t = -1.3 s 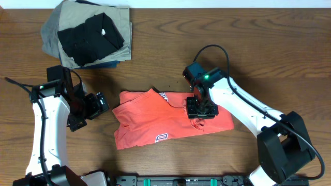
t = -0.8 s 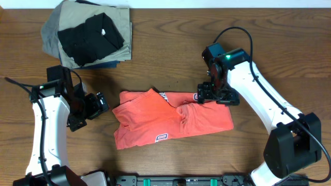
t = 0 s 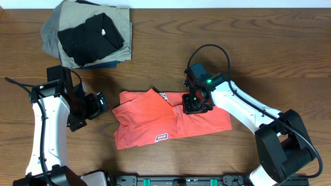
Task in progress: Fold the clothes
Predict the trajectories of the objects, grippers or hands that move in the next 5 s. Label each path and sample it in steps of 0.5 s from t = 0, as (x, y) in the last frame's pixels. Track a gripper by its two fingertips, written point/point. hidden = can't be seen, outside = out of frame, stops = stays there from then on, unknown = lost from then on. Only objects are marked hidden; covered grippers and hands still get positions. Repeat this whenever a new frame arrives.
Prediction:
red T-shirt with lettering: (170, 118) (172, 118) (174, 118) (175, 118) (175, 118) (175, 118) (175, 118) (175, 118) (175, 118) (179, 116) (186, 114)
left gripper: (102, 96)/(86, 86) (102, 96)/(86, 86) (102, 96)/(86, 86) (102, 96)/(86, 86) (102, 96)/(86, 86) (102, 96)/(86, 86) (102, 96)/(86, 86) (102, 96)/(86, 86) (102, 95)/(86, 85) (109, 96)/(93, 85) (121, 98)/(106, 85)
right gripper: (187, 110)/(193, 112) (195, 107)/(202, 109) (203, 105)/(210, 106) (208, 103)/(216, 104) (202, 103)/(209, 104) (196, 107)/(203, 107) (195, 122)/(202, 122) (204, 113)/(218, 113) (219, 105)/(234, 106) (232, 98)/(246, 104) (248, 82)/(272, 94)

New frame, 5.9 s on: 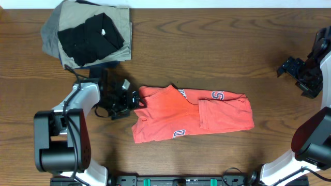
red T-shirt with lettering: (190, 113) (191, 113) (166, 111) (150, 111) (166, 115) (180, 119) (186, 122) (193, 124) stops
left gripper: (145, 106)/(133, 92) (160, 111)/(150, 95) (133, 104)/(127, 96) (121, 98)/(117, 97) (160, 103)/(157, 101) (187, 116)/(183, 114) (194, 123)/(191, 122) (201, 131)/(198, 130) (206, 137)/(202, 135) (209, 141)/(194, 137) (198, 138)/(174, 130)

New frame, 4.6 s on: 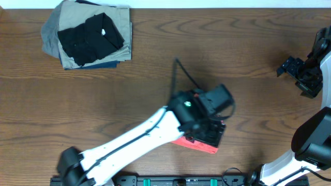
red T-shirt with lettering: (193, 125) (193, 125) (193, 125) (193, 125) (195, 126) (197, 130) (199, 131) stops
left gripper: (209, 141)/(191, 137) (198, 139)/(175, 131) (199, 142)/(180, 134) (195, 145)/(184, 139) (200, 155)/(194, 152) (205, 158)/(198, 155) (206, 131)/(192, 124) (212, 120)/(197, 113) (215, 120)/(202, 114) (216, 121)/(207, 116) (221, 124)/(215, 121)

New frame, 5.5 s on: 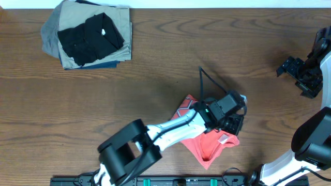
red T-shirt with lettering: (206, 130) (207, 130) (207, 130) (207, 130) (207, 132) (209, 134) (210, 135) (209, 136) (204, 137) stops
left gripper: (232, 131)/(224, 128) (234, 137)/(224, 130) (231, 146)/(215, 136) (225, 155)/(209, 146) (221, 153)/(212, 148) (218, 151)/(209, 147) (199, 135)/(187, 129) (189, 132)/(173, 126) (181, 134)/(166, 129) (179, 131)/(168, 126) (182, 129)/(175, 122)

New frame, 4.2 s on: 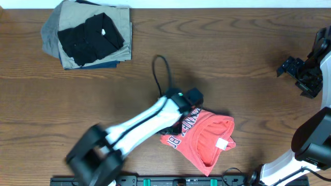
red T-shirt with lettering: (200, 137) (201, 137) (202, 137) (204, 137) (186, 112) (168, 87) (151, 64) (138, 49) (124, 34) (111, 23) (101, 25)
left gripper: (177, 133)/(163, 129) (180, 130)/(171, 124) (184, 127)/(179, 119) (187, 125)/(187, 115) (170, 101)/(169, 93) (153, 78)/(152, 72) (136, 58)/(135, 53) (122, 47)/(121, 42) (108, 36)/(106, 31) (94, 28)/(93, 23) (85, 30)/(83, 24)

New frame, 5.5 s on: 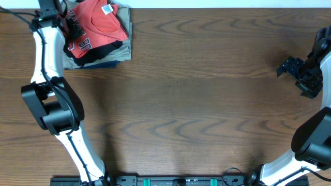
left gripper: (75, 31)/(72, 25) (74, 35)/(59, 23) (105, 85)/(77, 74) (110, 118)/(80, 111) (106, 145)/(77, 141) (106, 134)/(78, 133) (108, 114)/(79, 117) (109, 99)/(81, 104) (109, 100)/(82, 105) stops

